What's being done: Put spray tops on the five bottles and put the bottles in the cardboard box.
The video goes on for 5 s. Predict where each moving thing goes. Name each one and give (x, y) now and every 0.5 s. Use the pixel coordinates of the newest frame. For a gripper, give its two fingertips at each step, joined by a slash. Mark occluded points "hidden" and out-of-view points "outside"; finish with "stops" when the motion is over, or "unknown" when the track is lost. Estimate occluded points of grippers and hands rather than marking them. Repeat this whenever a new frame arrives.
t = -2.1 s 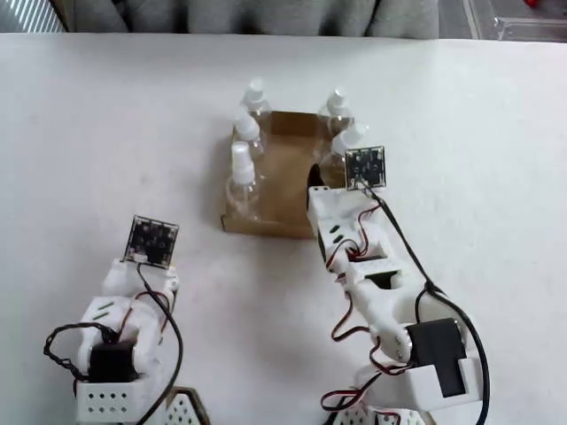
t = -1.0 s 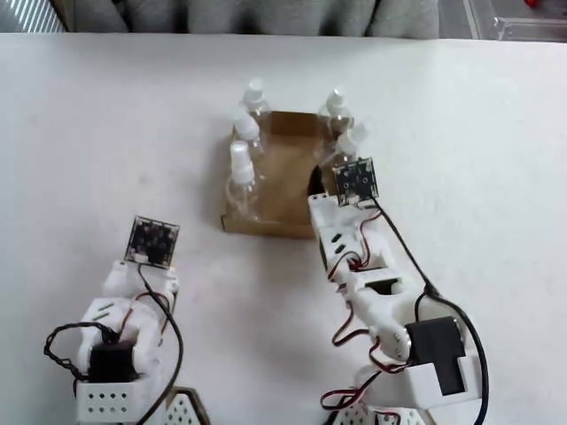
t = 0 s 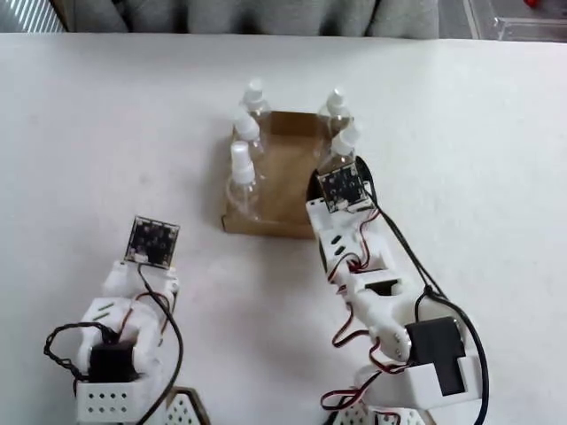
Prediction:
right gripper: (315, 169)/(357, 156) (315, 169)/(356, 156) (315, 169)/(356, 155) (314, 170)/(355, 154) (314, 170)/(358, 154) (316, 172)/(369, 152) (316, 172)/(371, 151) (316, 172)/(371, 151) (316, 172)/(371, 151) (317, 169)/(372, 149) (317, 166)/(373, 146)

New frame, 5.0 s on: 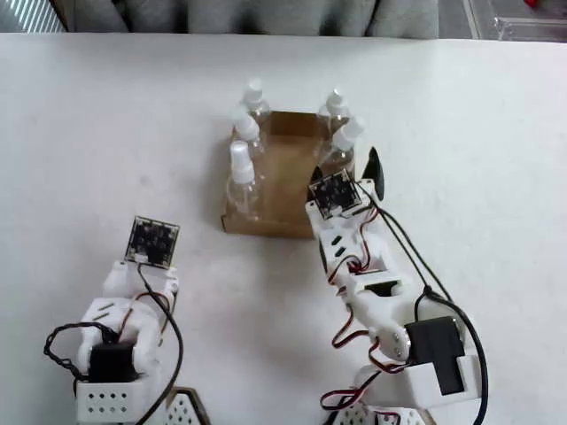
left gripper: (150, 265)/(163, 268) (150, 265)/(163, 268) (150, 265)/(163, 268) (150, 265)/(163, 268) (149, 264)/(162, 268) (149, 264)/(162, 267) (149, 264)/(162, 267) (149, 264)/(162, 267) (151, 271)/(164, 274) (154, 277)/(165, 280) (156, 284)/(167, 287)
right gripper: (317, 166)/(373, 146) (318, 164)/(374, 144) (319, 163)/(375, 143) (319, 161)/(376, 142) (320, 160)/(378, 141) (321, 158)/(380, 141) (329, 163)/(392, 145) (352, 205)/(417, 189) (358, 231)/(405, 220) (364, 257)/(394, 250) (370, 283)/(382, 281)

